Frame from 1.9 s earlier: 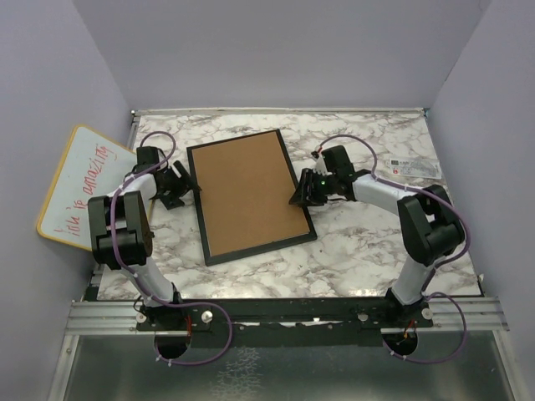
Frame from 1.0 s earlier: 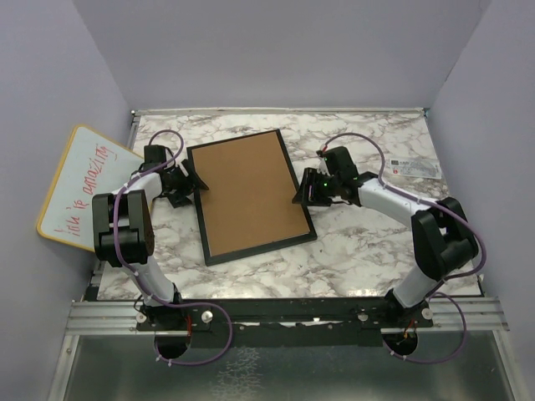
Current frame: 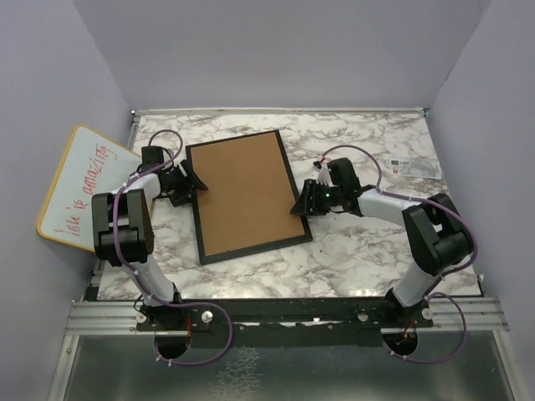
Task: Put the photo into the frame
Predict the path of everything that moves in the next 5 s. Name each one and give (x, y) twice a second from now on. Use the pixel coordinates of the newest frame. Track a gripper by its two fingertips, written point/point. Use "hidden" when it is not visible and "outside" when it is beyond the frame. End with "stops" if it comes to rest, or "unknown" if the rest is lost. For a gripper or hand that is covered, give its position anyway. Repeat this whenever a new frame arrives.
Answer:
black picture frame with brown backing board: (245, 194) (246, 192) (246, 191) (246, 191) (248, 193) (262, 201) (273, 204) stops
robot's left gripper: (194, 199)/(208, 188) (194, 198)/(207, 187) (195, 198)/(210, 186) (192, 193)/(209, 180) (193, 176)/(208, 165) (214, 174)/(228, 166) (248, 159)/(264, 154) (229, 158)/(251, 151) (205, 189)/(230, 181) (206, 219)/(231, 210) (209, 220)/(234, 212)
robot's right gripper: (291, 212)/(298, 213) (291, 207)/(298, 206) (297, 206)/(310, 202) (286, 177)/(303, 177) (285, 171)/(302, 174) (296, 193)/(312, 195) (304, 221)/(321, 227) (324, 162)/(344, 167) (314, 150)/(331, 153) (311, 160)/(326, 163) (310, 161)/(324, 164)

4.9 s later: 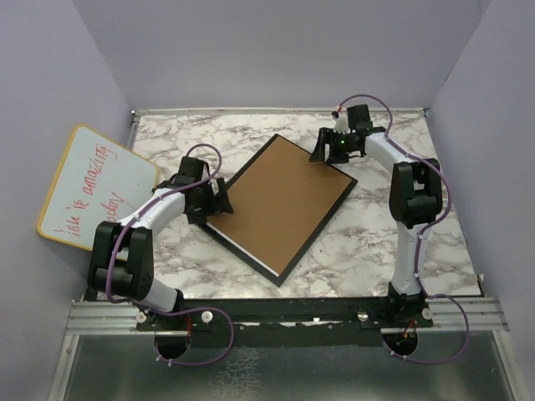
black picture frame with brown backing board: (276, 205) (276, 205) (269, 211) (264, 215) (264, 215) (267, 215) (273, 213) (273, 213) (272, 213) (270, 211) (284, 211)
robot's left gripper: (209, 220)/(233, 212) (215, 217)/(238, 210) (225, 208)/(247, 204) (192, 225)/(219, 217) (185, 235)/(210, 222) (191, 232)/(215, 219) (191, 214)/(215, 202) (194, 184)/(219, 176) (213, 182)/(233, 177) (223, 188)/(234, 186) (235, 212)/(240, 211)
robot's right gripper: (310, 161)/(325, 163) (311, 163)/(323, 165) (303, 172)/(314, 176) (304, 172)/(314, 176) (304, 172)/(314, 176) (310, 178)/(317, 179) (314, 166)/(328, 166) (332, 171)/(350, 179) (336, 198)/(355, 212) (328, 200)/(343, 211) (332, 163)/(344, 173)

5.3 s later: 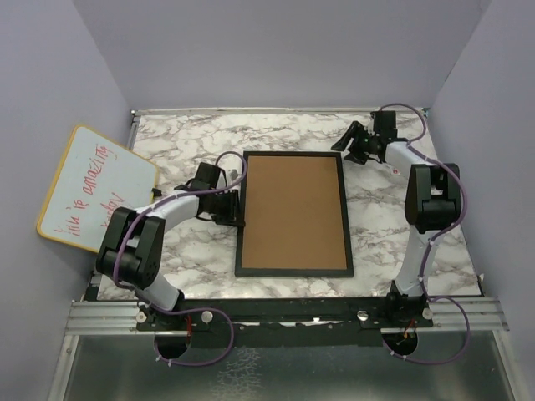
black picture frame with brown backing board: (294, 211) (296, 212) (299, 212) (303, 214) (308, 216) (308, 216) (308, 216) (308, 216) (309, 215) (310, 215) (314, 213)
robot's left gripper: (239, 224)/(245, 223) (234, 191)/(246, 187) (242, 192)/(245, 191) (254, 199)/(257, 197) stops
robot's right gripper: (334, 148)/(346, 157) (318, 152)/(325, 159) (266, 183)/(270, 187) (270, 202)/(275, 206) (263, 209)/(267, 212) (257, 211)/(257, 211) (256, 210)/(256, 210) (258, 213)/(259, 213) (260, 213)/(260, 213) (262, 213)/(263, 213) (268, 213)/(268, 213)

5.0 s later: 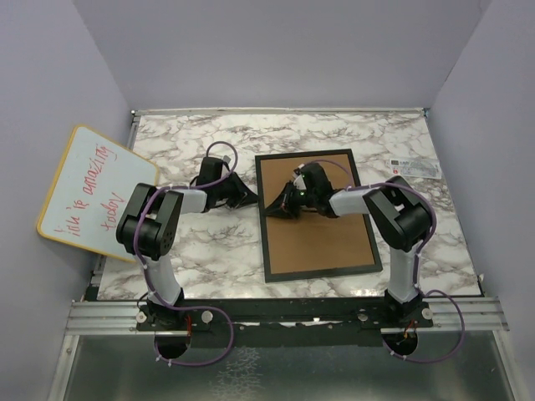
robot's right gripper: (267, 213)/(268, 213) (278, 210)/(278, 210) (272, 201)/(273, 202) (266, 208)/(267, 210) (265, 211)/(265, 212) (267, 213)/(267, 213) (269, 213)/(269, 213) (271, 212)/(271, 212) (280, 206)/(280, 206) (273, 205)/(273, 205) (262, 178)/(263, 179)

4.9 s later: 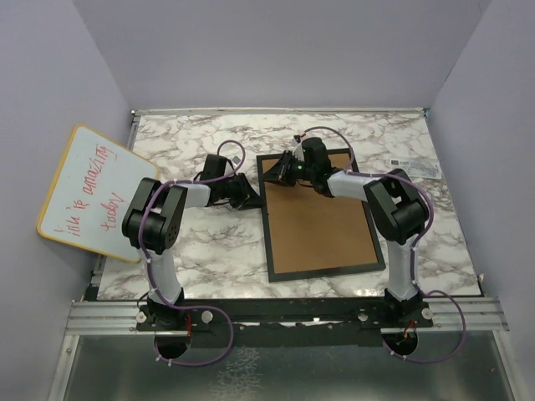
robot's left gripper: (261, 206)/(263, 204) (261, 206)/(263, 204) (261, 206)/(263, 204) (261, 206)/(263, 204) (261, 206)/(263, 204) (261, 206)/(263, 204) (260, 206)/(263, 204) (259, 205)/(264, 202) (251, 217)/(263, 210) (262, 225)/(266, 222) (264, 224)/(267, 223)
robot's right gripper: (262, 178)/(263, 179) (263, 184)/(263, 184) (264, 181)/(265, 182) (266, 181)/(266, 181) (267, 182)/(267, 182) (268, 182)/(268, 182) (276, 179)/(277, 179) (289, 189)/(292, 191) (276, 230)/(279, 231) (271, 245)/(272, 245) (272, 249)/(272, 249)

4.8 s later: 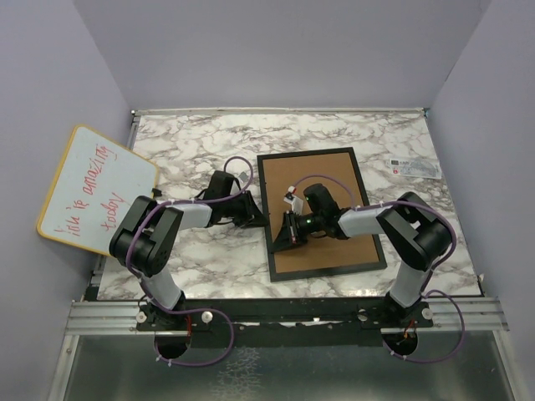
black picture frame with brown backing board: (318, 212) (318, 212) (318, 212) (318, 212) (318, 211) (318, 211) (318, 210) (315, 206) (305, 197) (289, 195) (288, 201)
robot's left gripper: (264, 224)/(267, 223) (264, 225)/(267, 224) (264, 225)/(266, 224) (263, 225)/(266, 224) (263, 225)/(266, 224) (261, 221)/(270, 218) (260, 210)/(276, 205) (263, 199)/(277, 195) (267, 167)/(280, 164) (261, 158)/(276, 156) (238, 161)/(261, 156)
robot's right gripper: (271, 249)/(272, 249) (272, 249)/(272, 249) (274, 249)/(274, 249) (277, 249)/(277, 249) (283, 242)/(283, 242) (313, 213)/(318, 215) (362, 197)/(385, 210) (352, 217)/(373, 230) (322, 231)/(340, 240) (293, 236)/(310, 244) (290, 206)/(304, 207)

